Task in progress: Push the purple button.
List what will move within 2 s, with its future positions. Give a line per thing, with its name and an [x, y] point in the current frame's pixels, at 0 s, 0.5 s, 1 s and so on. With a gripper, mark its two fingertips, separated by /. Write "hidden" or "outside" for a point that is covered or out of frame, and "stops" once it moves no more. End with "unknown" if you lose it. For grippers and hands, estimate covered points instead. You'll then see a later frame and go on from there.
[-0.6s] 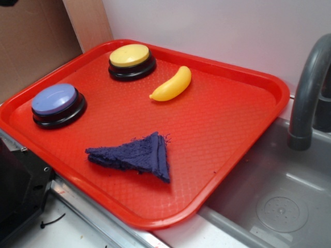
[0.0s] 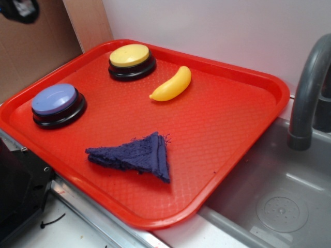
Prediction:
robot's right gripper: outside/[25, 17] [28, 48]/[60, 53] [34, 80]/[65, 84] [49, 89]/[80, 96] [39, 85]/[70, 92]

